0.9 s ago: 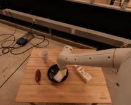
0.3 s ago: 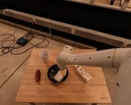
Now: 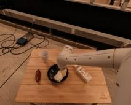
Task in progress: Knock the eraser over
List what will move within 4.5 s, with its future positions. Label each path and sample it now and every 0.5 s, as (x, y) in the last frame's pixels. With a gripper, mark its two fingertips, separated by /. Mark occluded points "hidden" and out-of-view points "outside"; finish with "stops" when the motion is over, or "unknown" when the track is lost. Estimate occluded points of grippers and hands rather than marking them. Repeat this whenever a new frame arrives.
black eraser: hidden hidden hidden hidden hidden hidden hidden (65, 55) (70, 58) (72, 59)
robot's right gripper: (63, 76)/(57, 63) (63, 76)/(57, 63) (63, 76)/(57, 63) (65, 74)/(59, 62) (66, 68)/(60, 57) (66, 63)/(59, 52) (66, 61)/(60, 51) (68, 61)/(62, 52) (72, 62)/(67, 53) (73, 62)/(68, 52)

